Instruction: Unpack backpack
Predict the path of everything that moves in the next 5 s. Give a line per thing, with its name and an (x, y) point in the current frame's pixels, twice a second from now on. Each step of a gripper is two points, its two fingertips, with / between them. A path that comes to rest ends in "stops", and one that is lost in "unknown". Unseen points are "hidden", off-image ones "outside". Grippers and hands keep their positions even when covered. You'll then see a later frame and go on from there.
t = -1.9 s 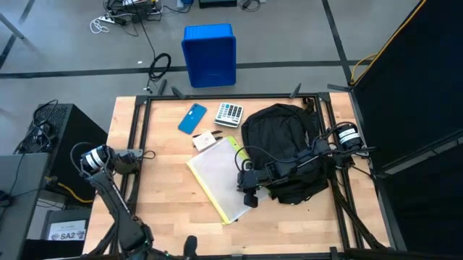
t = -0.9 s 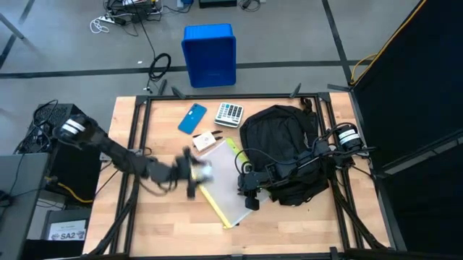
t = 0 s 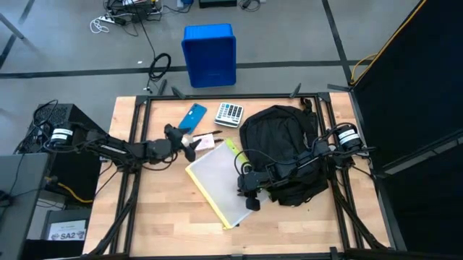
robot's left gripper: (193, 129)/(202, 139) (205, 150)/(206, 161) (209, 157)/(211, 165) (215, 162)/(216, 170) (226, 164)/(226, 172) (228, 153)/(229, 162) (222, 177)/(223, 184) (216, 198)/(216, 201) (221, 190)/(221, 193) (221, 188)/(221, 191) (218, 192)/(218, 195)
robot's right gripper: (239, 196)/(239, 194) (237, 194)/(236, 191) (233, 193)/(233, 191) (228, 196)/(228, 194) (229, 199)/(229, 198) (232, 199)/(232, 198) (230, 201)/(230, 200) (231, 207)/(231, 206) (230, 204)/(230, 202) (236, 208)/(236, 207) (236, 209)/(236, 208)

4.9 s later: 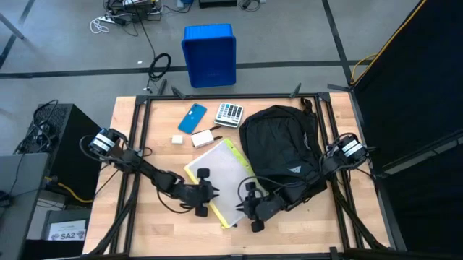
translucent zip pouch with yellow edges: (226, 183) (226, 183) (226, 183) (226, 181) (224, 177) (223, 178) (222, 183) (218, 183) (217, 184) (217, 186) (219, 189)
black backpack: (284, 155) (284, 155) (284, 155) (284, 153) (285, 149) (285, 147) stops
robot's left gripper: (219, 191)/(219, 194) (203, 177)/(204, 180) (195, 172)/(195, 173) (191, 159)/(191, 159) (193, 181)/(193, 181) (197, 170)/(197, 170) (188, 176)/(188, 176) (199, 196)/(199, 196) (191, 169)/(191, 169) (187, 180)/(187, 180) (193, 195)/(193, 195)
robot's right gripper: (237, 209)/(237, 208) (243, 200)/(244, 199) (251, 196)/(251, 195) (258, 198)/(258, 198) (256, 189)/(256, 189) (255, 191)/(256, 191) (255, 194)/(255, 194) (251, 183)/(251, 183) (249, 192)/(249, 192) (247, 200)/(247, 200) (249, 186)/(249, 186)

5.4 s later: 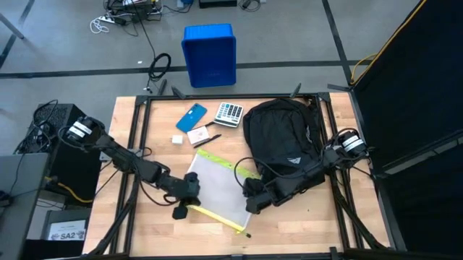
translucent zip pouch with yellow edges: (220, 189) (220, 189) (221, 188) (219, 193) (217, 197) (213, 198) (213, 196) (213, 196) (214, 193) stops
robot's left gripper: (200, 205)/(200, 205) (205, 179)/(205, 179) (198, 163)/(198, 163) (188, 179)/(188, 179) (181, 195)/(181, 195) (174, 191)/(174, 191) (181, 183)/(181, 183) (185, 177)/(185, 177) (181, 182)/(181, 182) (181, 182)/(181, 182) (200, 183)/(200, 183)
robot's right gripper: (248, 186)/(248, 186) (252, 201)/(252, 201) (255, 199)/(255, 199) (251, 186)/(252, 186) (249, 183)/(249, 183) (251, 185)/(251, 185) (248, 185)/(248, 185) (242, 201)/(242, 201) (245, 188)/(245, 188) stops

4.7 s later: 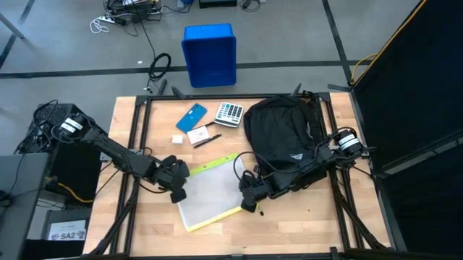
translucent zip pouch with yellow edges: (213, 191) (213, 191) (213, 191) (213, 191) (213, 191) (213, 189) (214, 185) (215, 182) (216, 178) stops
robot's left gripper: (186, 181)/(186, 181) (205, 194)/(205, 194) (203, 202)/(203, 202) (195, 212)/(195, 215) (202, 220)/(202, 232) (197, 214)/(197, 225) (196, 207)/(197, 218) (194, 198)/(196, 207) (198, 190)/(199, 196) (191, 187)/(193, 193) (190, 190)/(190, 191)

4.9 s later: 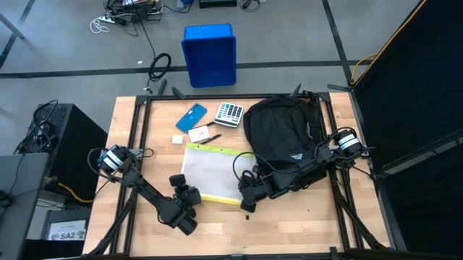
translucent zip pouch with yellow edges: (216, 175) (214, 185) (217, 182) (221, 180) (217, 179) (209, 177) (216, 178) (219, 174) (220, 171) stops
robot's left gripper: (189, 187)/(190, 190) (195, 209)/(195, 209) (206, 206)/(206, 206) (212, 196)/(212, 196) (204, 184)/(204, 184) (195, 186)/(195, 186) (207, 200)/(207, 200) (210, 197)/(210, 197) (217, 188)/(217, 188) (213, 176)/(213, 176) (210, 177)/(210, 177)
robot's right gripper: (242, 188)/(242, 188) (238, 190)/(238, 190) (235, 204)/(235, 204) (234, 221)/(234, 221) (235, 199)/(235, 199) (233, 195)/(233, 195) (231, 195)/(231, 195) (231, 196)/(231, 195) (231, 196)/(231, 196) (232, 199)/(232, 199) (232, 193)/(232, 191)

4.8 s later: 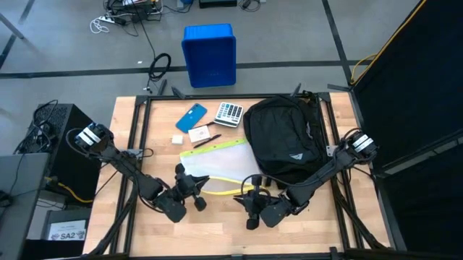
robot's left gripper: (210, 177)/(210, 177) (210, 178)/(210, 178) (212, 180)/(212, 180) (213, 181)/(213, 181) (213, 186)/(214, 187) (206, 188)/(208, 195) (200, 189)/(202, 196) (199, 190)/(201, 197) (201, 184)/(204, 191) (202, 176)/(207, 194) (192, 179)/(197, 197)
robot's right gripper: (234, 197)/(234, 197) (224, 190)/(225, 182) (216, 187)/(217, 178) (213, 178)/(213, 176) (213, 177)/(213, 177) (214, 178)/(214, 178) (213, 178)/(213, 178) (212, 179)/(212, 179) stops

